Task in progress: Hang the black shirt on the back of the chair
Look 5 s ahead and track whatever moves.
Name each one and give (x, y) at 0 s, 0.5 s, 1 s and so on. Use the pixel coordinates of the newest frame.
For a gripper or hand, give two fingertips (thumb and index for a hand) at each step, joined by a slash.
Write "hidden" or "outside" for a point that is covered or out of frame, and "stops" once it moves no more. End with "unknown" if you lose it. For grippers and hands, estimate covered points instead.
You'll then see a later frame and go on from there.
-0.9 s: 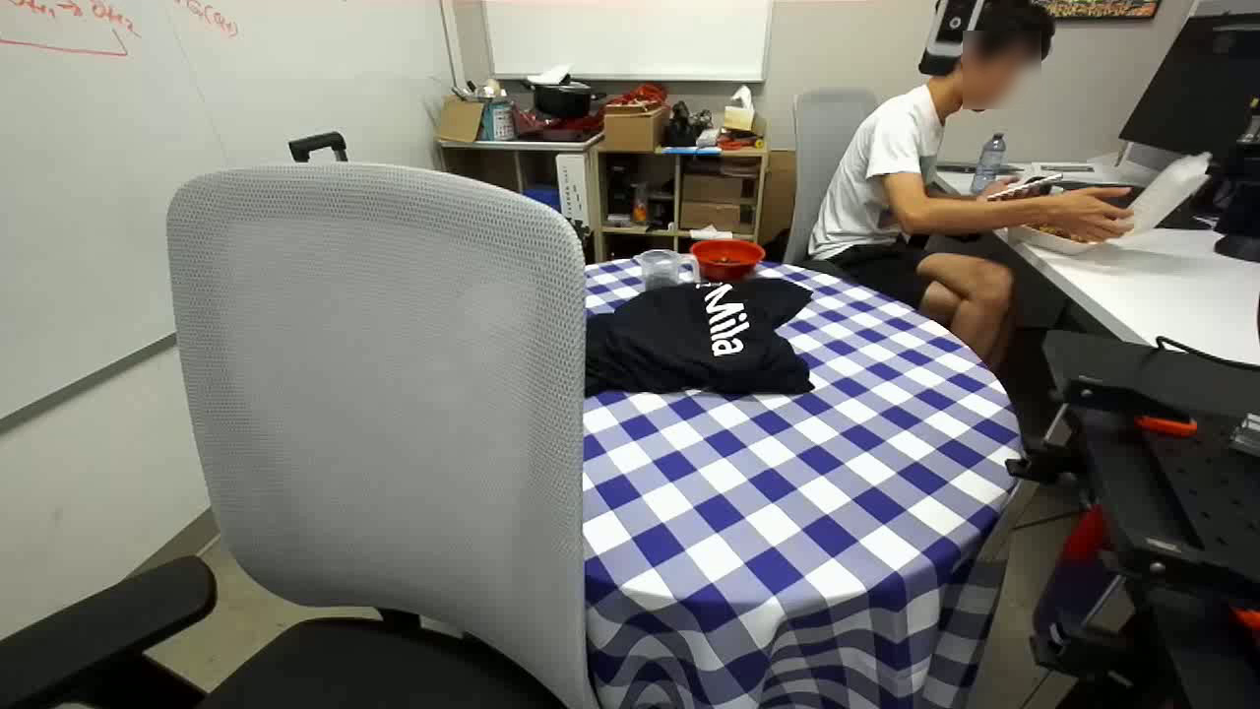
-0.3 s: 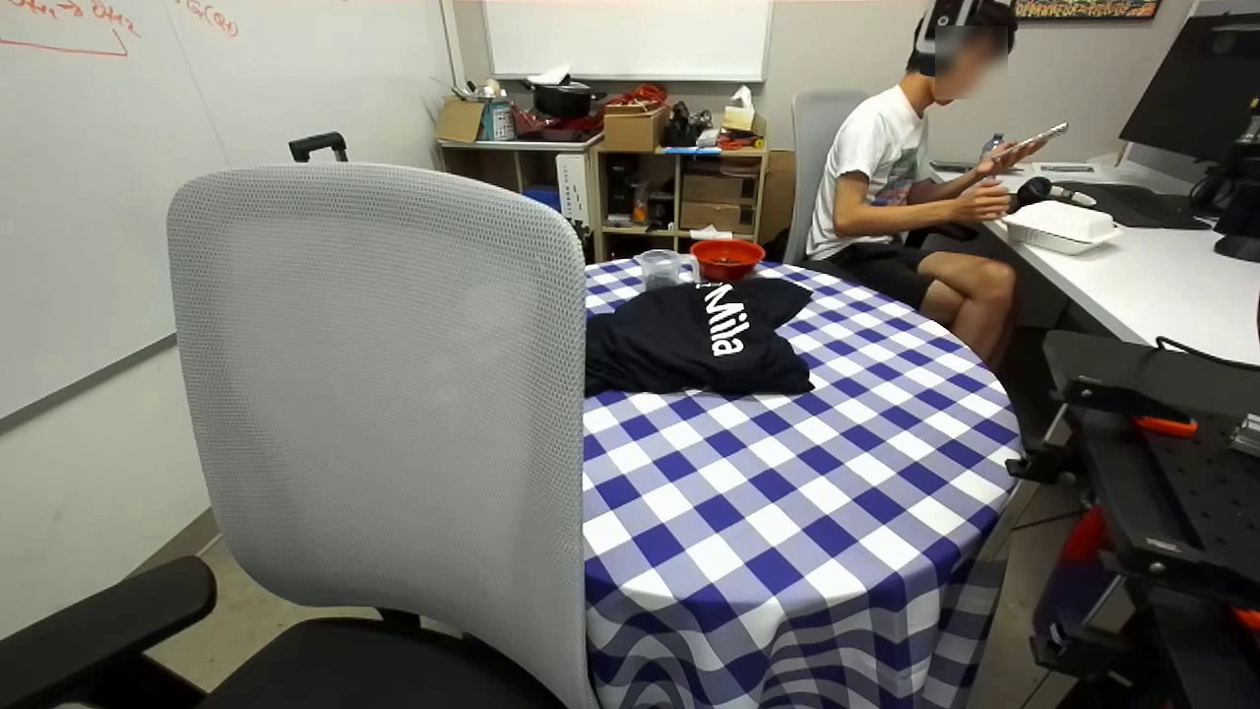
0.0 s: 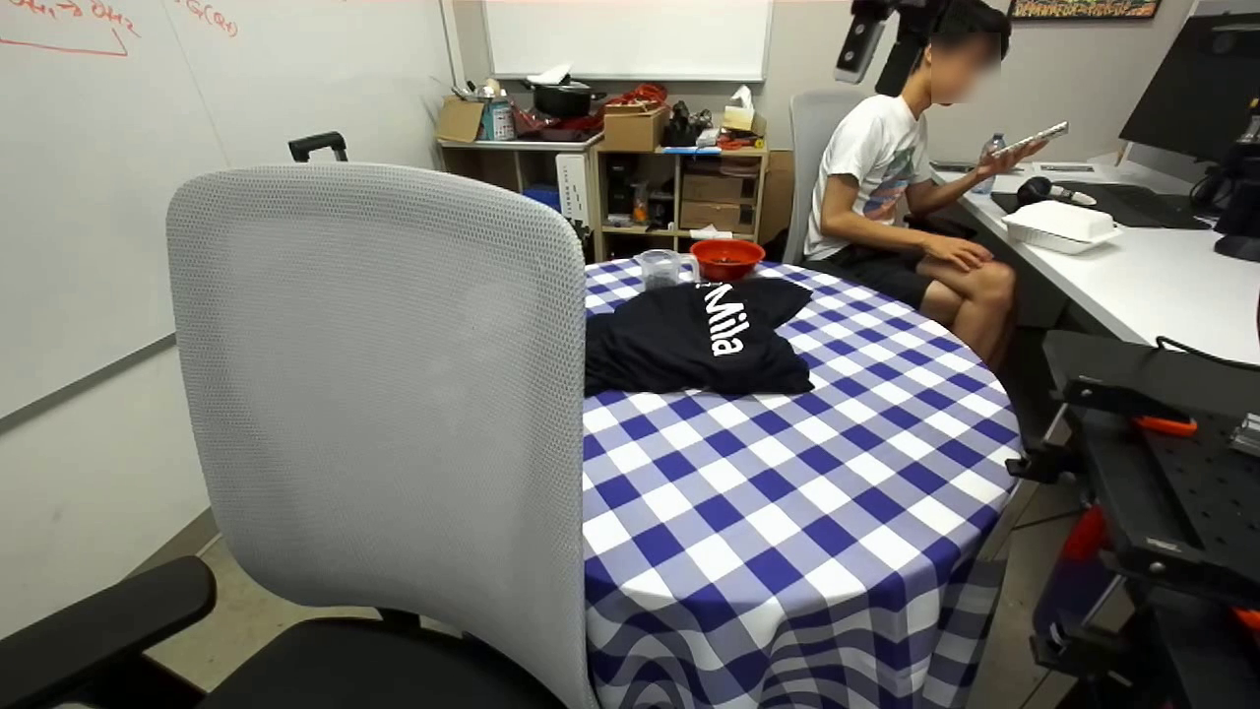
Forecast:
hand on the left: (984, 250)/(992, 260) (1016, 269)/(1018, 293) (1022, 289)/(1018, 317) (1012, 319)/(1003, 347) outside outside outside outside outside outside outside
gripper: (883, 95)/(844, 84) (829, 176)/(770, 178) (861, 230)/(792, 227) (864, 240)/(793, 233) (848, 266)/(780, 253) (861, 311)/(806, 293) (853, 341)/(804, 322) (836, 351)/(792, 333) (793, 352)/(751, 335) (785, 367)/(757, 357) (802, 378)/(762, 365)

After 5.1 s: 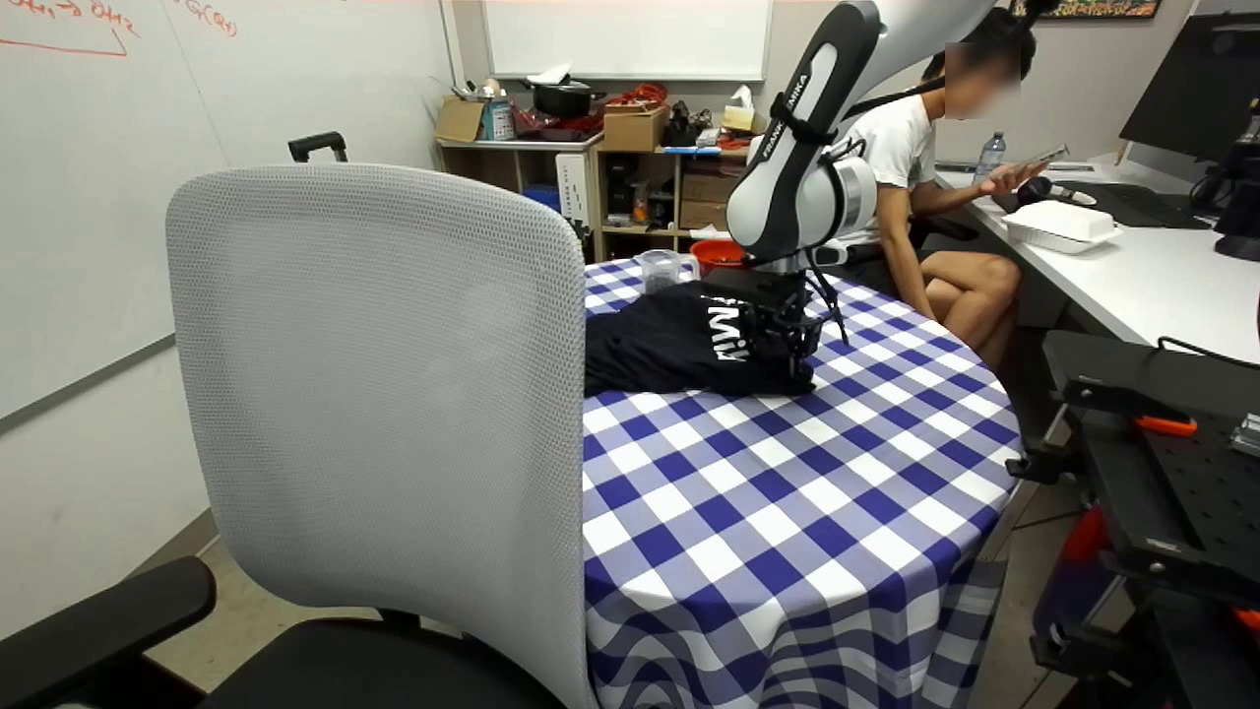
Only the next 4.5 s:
black shirt with white logo: (687, 341) (683, 337) (675, 324) (632, 274) (584, 219) (518, 165) (371, 136) (244, 168) (300, 235) (356, 303)
hand on the left: outside outside outside outside outside outside (990, 323)/(994, 345) (1018, 282)/(1017, 306) (1015, 295)/(1013, 318) (1013, 307)/(1008, 329)
gripper: (797, 377)/(764, 365) (774, 355)/(767, 352) (728, 264)/(725, 263) (663, 160)/(660, 159) (581, 21)/(577, 19) outside outside (61, 49)/outside (304, 197)/(148, 222) (455, 37)/(324, 60)

